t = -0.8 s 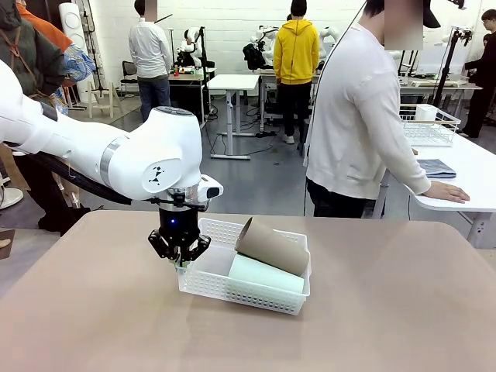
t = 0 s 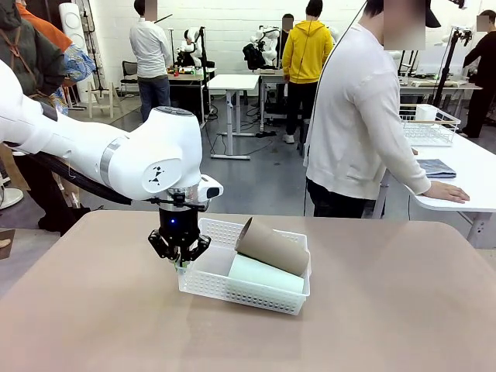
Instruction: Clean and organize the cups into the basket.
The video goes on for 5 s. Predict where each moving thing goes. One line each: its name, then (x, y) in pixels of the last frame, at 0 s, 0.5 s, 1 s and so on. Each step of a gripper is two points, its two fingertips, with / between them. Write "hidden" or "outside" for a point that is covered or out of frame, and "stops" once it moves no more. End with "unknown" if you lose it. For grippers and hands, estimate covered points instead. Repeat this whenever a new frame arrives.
white plastic basket: (245, 267) (245, 267) (245, 267) (245, 267) (245, 267) (245, 267) (245, 267) (245, 267) (215, 267) (112, 270) (102, 272)
brown cup: (271, 247) (271, 247) (271, 247) (271, 247) (271, 247) (271, 247) (271, 247) (271, 247) (244, 247) (146, 251) (134, 251)
mint green cup: (265, 281) (265, 281) (265, 281) (265, 281) (265, 281) (265, 281) (265, 281) (265, 281) (234, 281) (132, 286) (120, 287)
robot's left gripper: (183, 271)/(180, 271) (183, 271)/(180, 271) (183, 271)/(180, 271) (183, 271)/(180, 271) (183, 271)/(180, 271) (183, 271)/(180, 271) (183, 271)/(180, 271) (183, 271)/(180, 271) (155, 270)/(152, 270) (42, 278)/(39, 278) (23, 281)/(20, 281)

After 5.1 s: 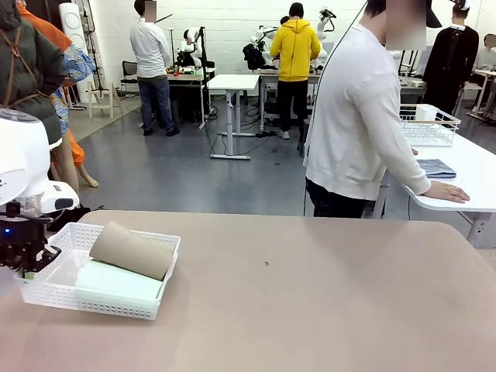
robot's left gripper: (25, 281)/(22, 281) (49, 285)/(11, 277) (45, 275)/(14, 269) (47, 238)/outside (63, 239)/(8, 236) (57, 235)/(2, 230) (28, 224)/outside outside outside stops

